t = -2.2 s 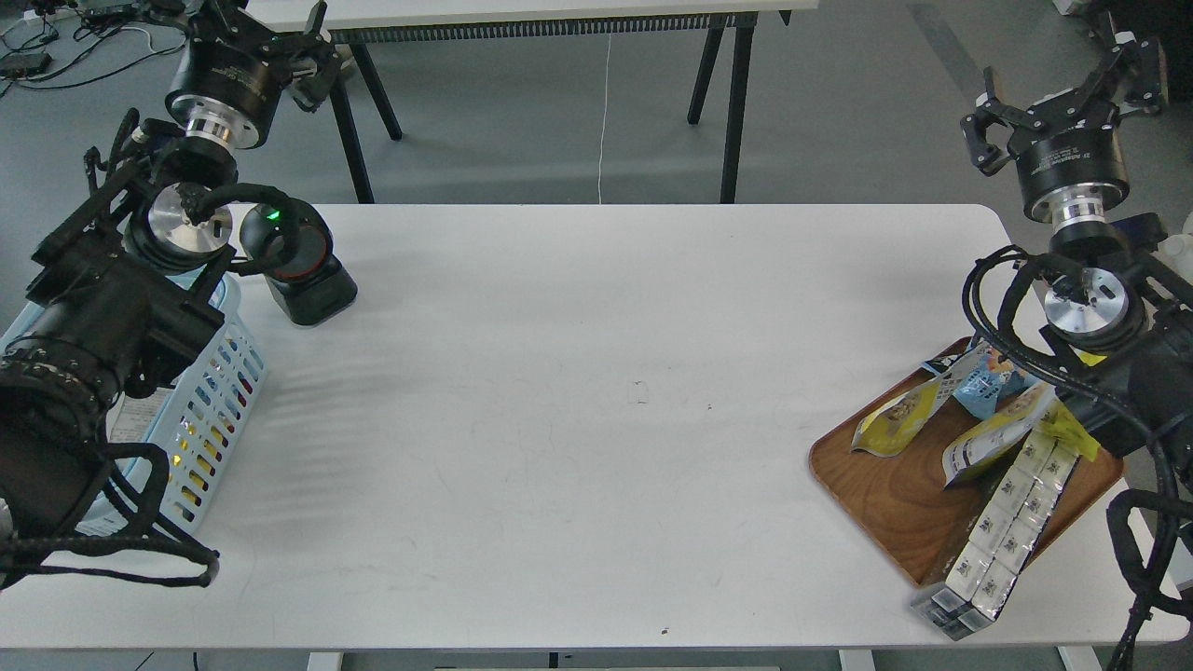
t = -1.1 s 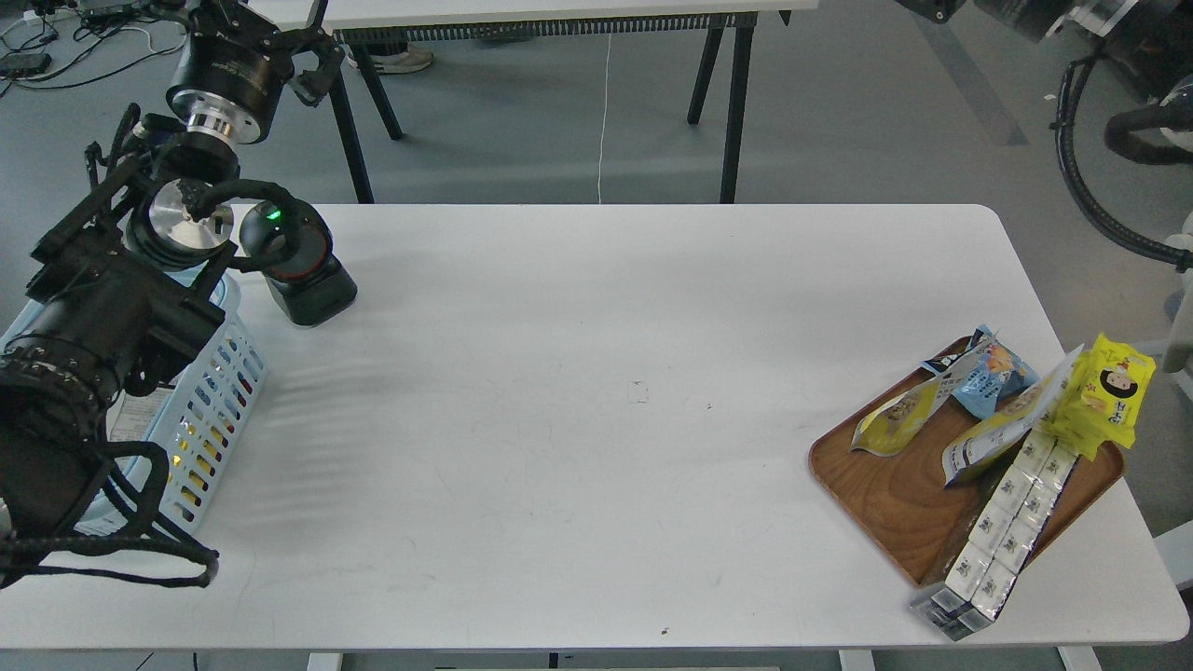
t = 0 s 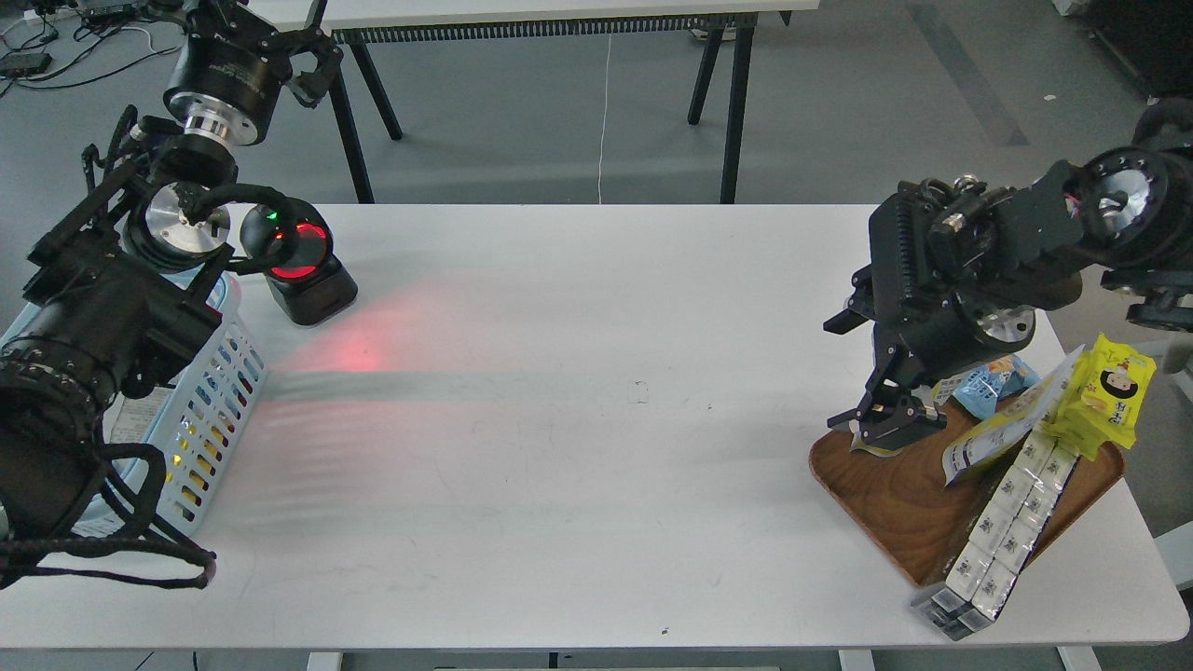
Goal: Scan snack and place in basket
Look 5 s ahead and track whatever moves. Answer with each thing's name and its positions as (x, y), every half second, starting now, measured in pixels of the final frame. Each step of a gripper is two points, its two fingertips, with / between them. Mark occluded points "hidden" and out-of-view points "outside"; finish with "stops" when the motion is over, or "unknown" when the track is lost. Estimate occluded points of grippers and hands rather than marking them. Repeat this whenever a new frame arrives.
yellow and white snack pouch: (913, 406) (913, 406) (913, 406) (900, 387) (882, 359) (840, 329) (701, 283) (594, 281) (539, 318) (521, 343) (524, 348)
robot's left gripper: outside/(316, 7) outside outside outside/(311, 2) outside/(310, 2) outside outside outside outside stops
robot's right gripper: (835, 391)/(833, 304) (911, 422)/(903, 345) (941, 402)/(938, 341) (942, 381)/(942, 341) (928, 375)/(928, 374) (887, 299)/(887, 299) (748, 241)/(748, 241) (633, 248)/(633, 247) (566, 285)/(566, 285) (541, 315)/(541, 314) (543, 315)/(543, 310)

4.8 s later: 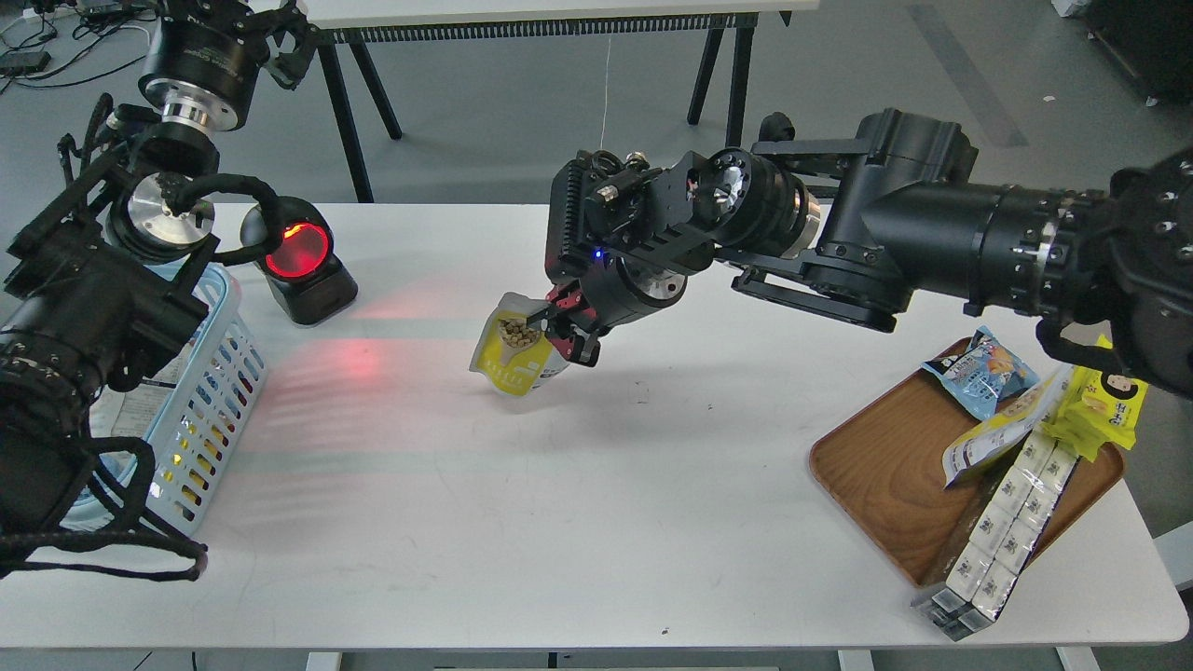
yellow and white snack pouch: (520, 347) (534, 352) (539, 354) (539, 354) (539, 354) (539, 354) (539, 354) (539, 354) (544, 348) (529, 333) (448, 301)
robot's left gripper: outside outside outside outside outside (592, 50)/(536, 53) (619, 299)/(572, 242) (575, 325)/(540, 268) (554, 309)/(541, 289) (542, 297)/(542, 297) (503, 269)/(503, 269)
robot's right gripper: (544, 315)/(544, 311) (540, 323)/(542, 296) (561, 245)/(576, 172) (683, 24)/outside outside outside/(955, 15) (1015, 32)/(928, 103) (1000, 47)/(912, 113) (1003, 33)/(914, 101) (1020, 16)/(927, 86) outside/(947, 42)

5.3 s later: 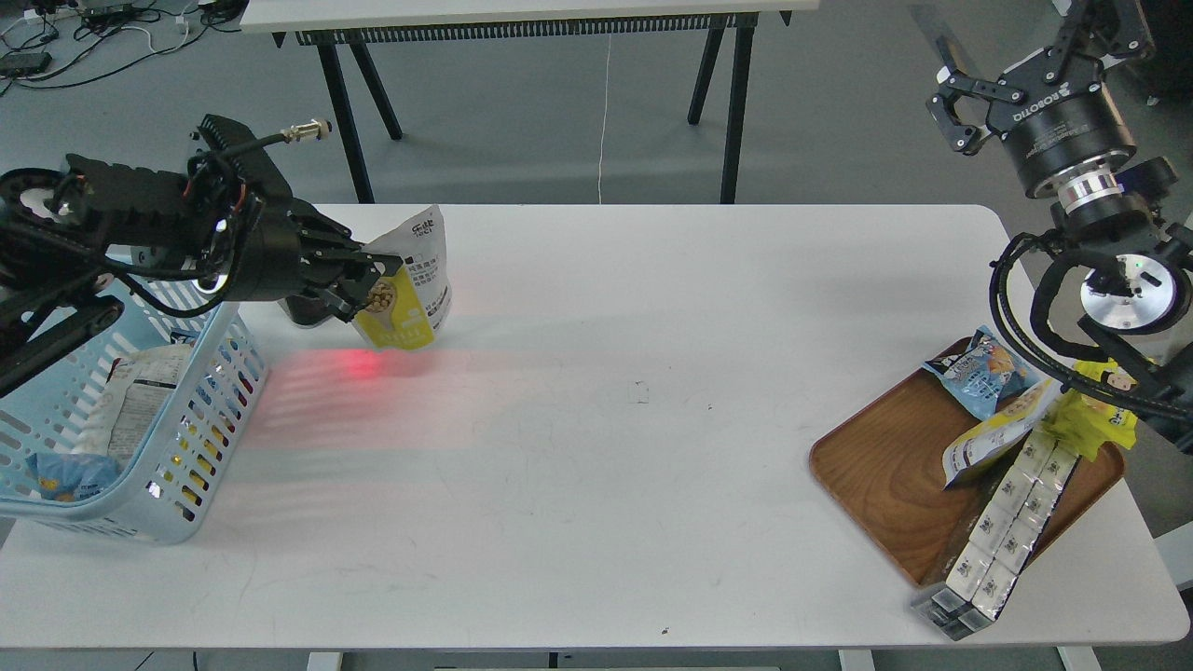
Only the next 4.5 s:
yellow and white snack pouch: (403, 283) (377, 283) (368, 265) (277, 218) (121, 209) (98, 255) (132, 316) (158, 365) stops
robot's left gripper: (408, 243)/(408, 243) (364, 236)/(364, 236) (361, 229)/(361, 229) (277, 170)/(276, 170) (65, 135)/(64, 134) (46, 234)/(42, 232) (98, 245)/(29, 213) (225, 7)/(188, 38) outside outside
robot's right gripper: outside/(951, 41) outside/(949, 33) outside/(956, 28) outside/(955, 27) outside/(949, 27) outside/(959, 21) outside/(964, 17) outside outside outside

